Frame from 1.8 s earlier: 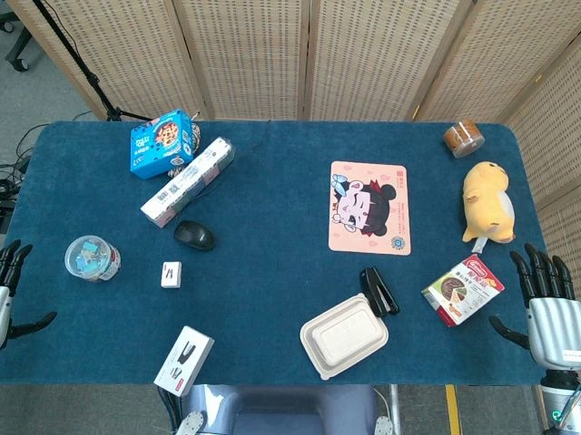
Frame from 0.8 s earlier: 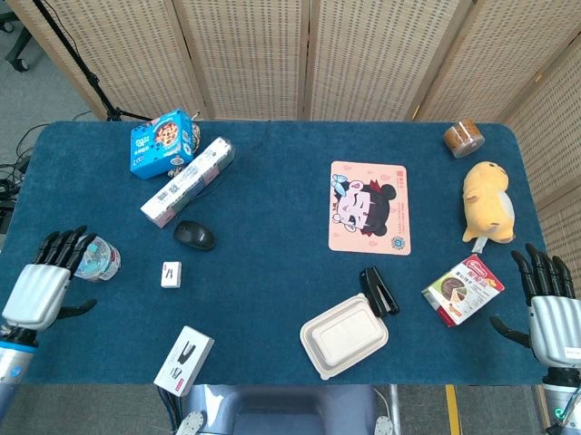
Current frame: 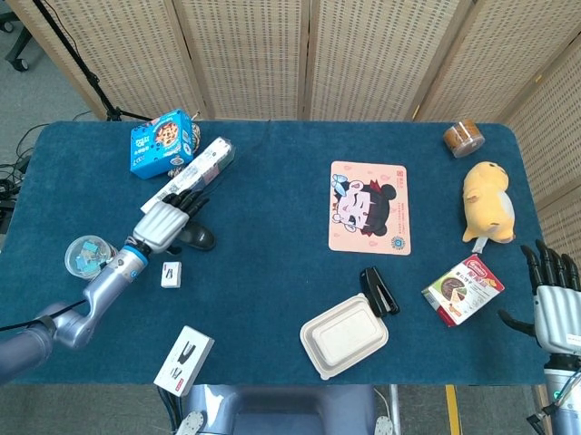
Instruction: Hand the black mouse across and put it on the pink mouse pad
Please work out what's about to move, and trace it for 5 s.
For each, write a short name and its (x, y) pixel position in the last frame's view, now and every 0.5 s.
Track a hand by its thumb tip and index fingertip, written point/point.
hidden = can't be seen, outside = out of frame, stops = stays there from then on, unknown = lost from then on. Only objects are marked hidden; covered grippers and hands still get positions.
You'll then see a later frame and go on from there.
black mouse: (194, 236) (194, 236) (194, 236) (199, 234) (242, 247) (298, 267) (307, 271) stops
left hand: (182, 250)/(209, 199) (185, 250)/(215, 205) (187, 250)/(213, 215) (191, 248)/(214, 219) (240, 262)/(261, 239) (300, 284)/(318, 269) (313, 283)/(335, 265) (283, 263)/(314, 240) (169, 276)/(178, 224) (88, 289)/(80, 217) (70, 294)/(53, 220)
right hand: (498, 311)/(521, 246) (500, 310)/(523, 245) (499, 309)/(522, 245) (498, 310)/(521, 245) (500, 310)/(524, 244) (503, 309)/(529, 244) (504, 310)/(531, 245) (501, 313)/(526, 247) (453, 306)/(467, 239) (395, 300)/(397, 233) (331, 294)/(324, 230)

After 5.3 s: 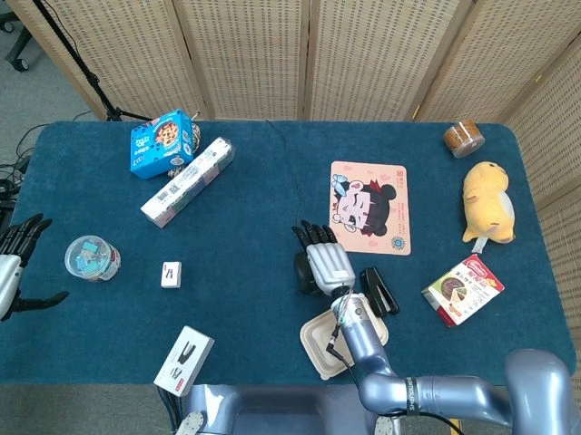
black mouse: (309, 272) (311, 270) (313, 266) (314, 264) (317, 256) (335, 243) (368, 231) (387, 233) (388, 236) stops
left hand: (68, 293)/(52, 219) (70, 293)/(55, 221) (67, 293)/(50, 220) (64, 291)/(47, 218) (63, 290)/(45, 218) (64, 292)/(47, 219) (62, 295)/(46, 221) stops
right hand: (302, 288)/(292, 227) (299, 287)/(293, 227) (309, 285)/(311, 228) (310, 284)/(315, 230) (312, 272)/(320, 231) (326, 255)/(342, 222) (354, 239)/(378, 212) (372, 239)/(399, 217) (373, 240)/(401, 221) (370, 240)/(398, 222) (370, 240)/(406, 216)

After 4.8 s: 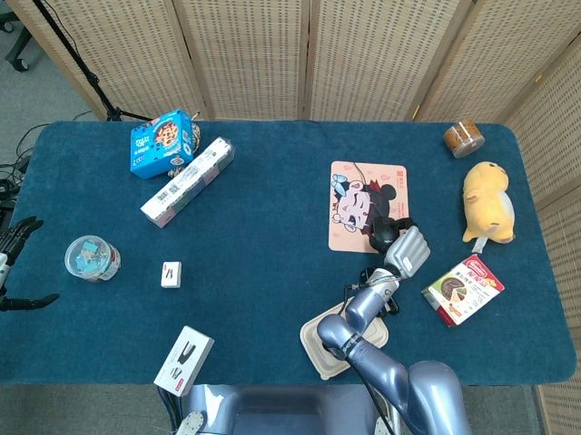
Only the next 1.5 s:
right hand: (370, 240)/(399, 222) (370, 240)/(418, 208) (349, 221)/(395, 179) (373, 228)/(396, 160)

